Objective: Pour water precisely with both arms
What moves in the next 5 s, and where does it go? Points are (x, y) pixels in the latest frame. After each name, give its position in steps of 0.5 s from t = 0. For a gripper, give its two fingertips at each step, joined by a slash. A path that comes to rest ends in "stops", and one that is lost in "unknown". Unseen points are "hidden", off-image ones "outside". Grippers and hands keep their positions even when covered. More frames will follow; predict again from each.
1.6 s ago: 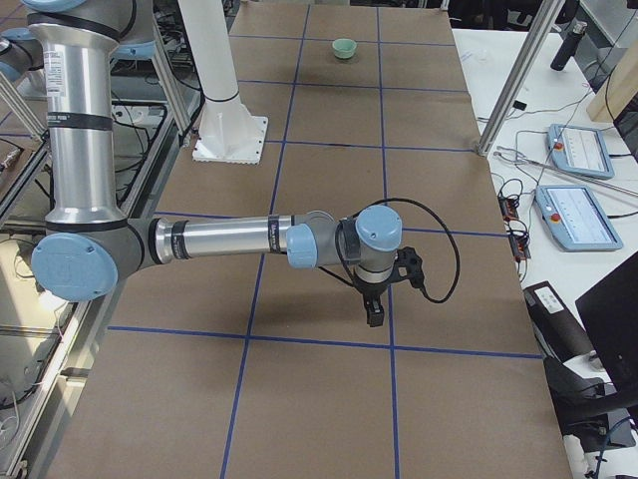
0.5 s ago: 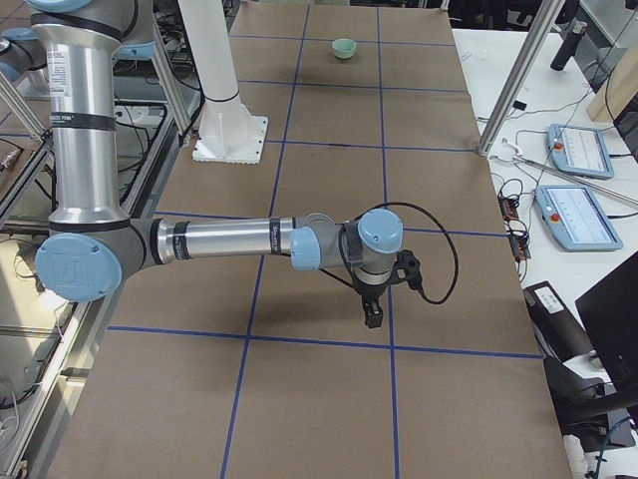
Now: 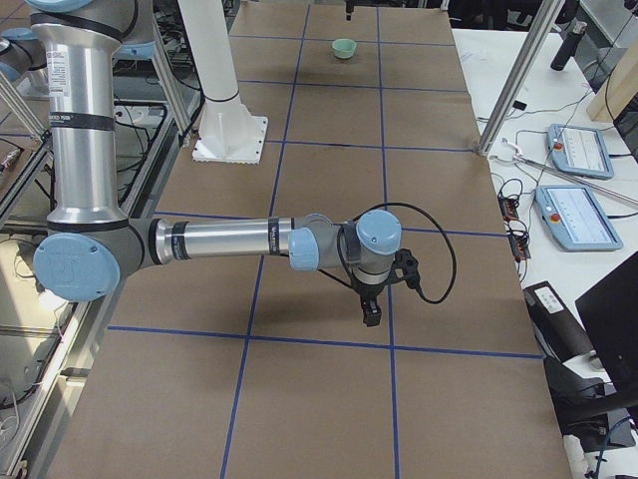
light green bowl: (344, 48) (344, 48) (344, 48) (344, 48) (346, 49) (346, 73) (347, 100) (346, 120) (342, 131) (341, 137) (341, 139)
robot's left gripper: (352, 13)/(350, 21) (348, 26)/(346, 34) (347, 36)/(346, 43) (347, 39)/(346, 46) (349, 45)/(349, 45) (357, 50)/(357, 50) (352, 87)/(352, 87) (342, 121)/(342, 121) (340, 128)/(340, 128) (340, 129)/(340, 130) (341, 121)/(343, 129)

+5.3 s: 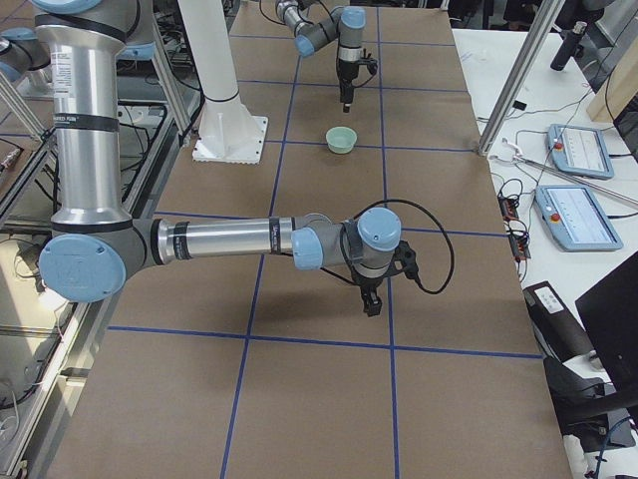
robot's left gripper: (343, 104)/(346, 113) (346, 94)/(349, 103) (353, 91)/(357, 100) stops
robot's right gripper: (357, 278)/(368, 309) (356, 269)/(369, 295) (345, 261)/(359, 287) (340, 266)/(356, 290) (338, 264)/(356, 285) (340, 264)/(357, 284) (347, 264)/(364, 284) (354, 260)/(371, 281) (359, 257)/(375, 278) stops

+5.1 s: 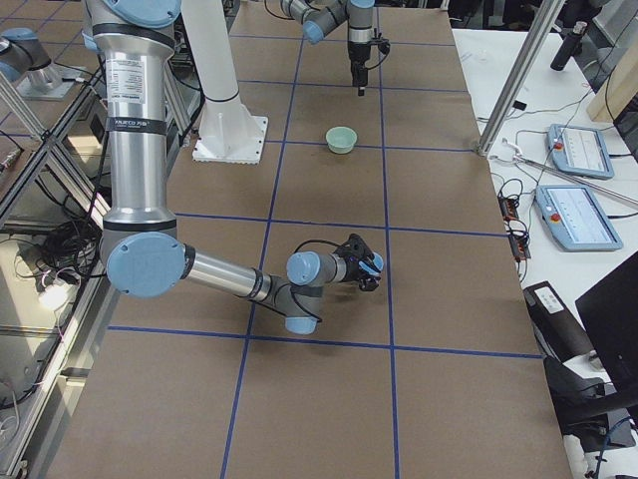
light blue cup: (369, 268) (376, 245) (384, 222) (384, 197) (362, 168) (339, 138) (333, 136) stops
robot's left gripper: (356, 88)/(361, 97) (357, 86)/(362, 94) (368, 72)/(374, 79) (376, 43)/(378, 50) (378, 27)/(378, 35) stops
robot's right gripper: (364, 259)/(379, 279) (367, 257)/(379, 273) (377, 225)/(389, 239) (383, 180)/(395, 193) (354, 137)/(365, 146) (334, 131)/(344, 137) (329, 136)/(341, 140) (328, 140)/(341, 143) (329, 138)/(342, 140) stops

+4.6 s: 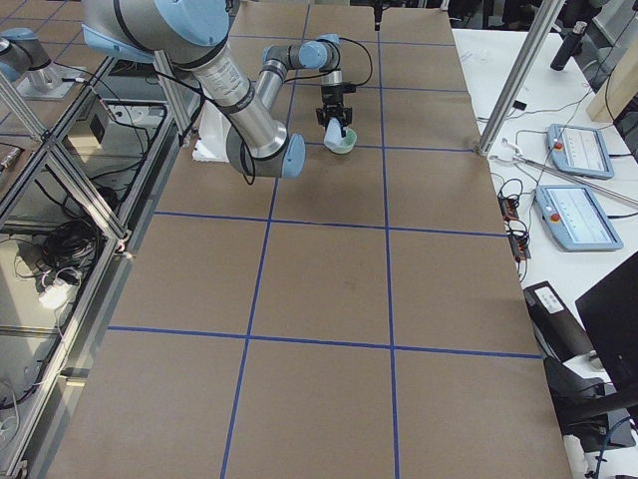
light blue cup: (334, 133) (334, 133) (337, 137) (346, 151) (355, 164) (362, 195) (362, 227) (359, 250) (356, 261) (352, 266) (349, 269)
robot's right gripper: (329, 138)/(343, 139) (329, 138)/(343, 138) (329, 136)/(342, 138) (335, 135)/(346, 141) (352, 147)/(363, 156) (360, 190)/(370, 203) (359, 225)/(369, 242) (353, 246)/(365, 262) (350, 257)/(363, 271) (346, 261)/(359, 275) (344, 262)/(358, 277)

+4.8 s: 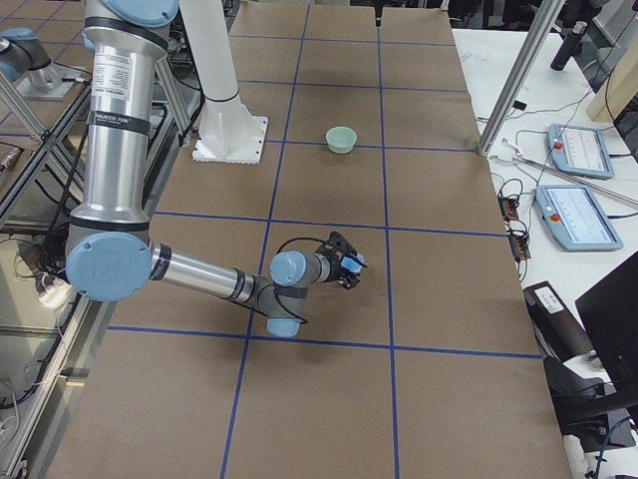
light green bowl: (341, 140) (341, 140) (341, 140) (341, 140) (341, 140) (341, 140) (341, 140) (341, 140) (341, 140) (341, 140) (352, 118)
robot's left gripper: (378, 20)/(378, 27) (378, 20)/(378, 27) (378, 20)/(378, 28) (378, 20)/(378, 27) (377, 22)/(378, 30) (362, 54)/(364, 62) (343, 91)/(344, 102) (340, 111)/(342, 123) (341, 123)/(342, 133) (340, 130)/(340, 134) (346, 126)/(346, 126)
robot's right gripper: (345, 261)/(358, 276) (341, 262)/(358, 280) (339, 262)/(357, 282) (331, 264)/(349, 285) (317, 272)/(335, 294) (312, 284)/(328, 309) (342, 290)/(355, 320) (378, 288)/(390, 319) (398, 285)/(413, 317) (395, 282)/(409, 314) (395, 281)/(409, 313)

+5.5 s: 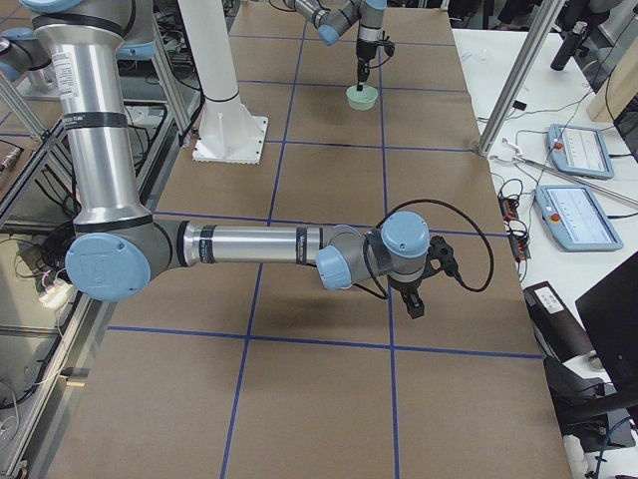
light green bowl: (362, 97) (357, 74) (352, 53) stops
robot's left gripper: (360, 92)/(360, 92) (356, 59)/(356, 59) (353, 48)/(353, 48) (352, 47)/(352, 47) (354, 42)/(354, 46) (364, 21)/(363, 28) outside/(366, 5) outside outside stops
robot's right gripper: (397, 278)/(412, 310) (401, 272)/(416, 304) (400, 268)/(415, 299) (399, 268)/(414, 299) (399, 268)/(414, 299) (394, 272)/(407, 303) (388, 277)/(399, 310) (379, 288)/(388, 321) (366, 300)/(373, 333) (364, 299)/(372, 332) (359, 293)/(366, 325)

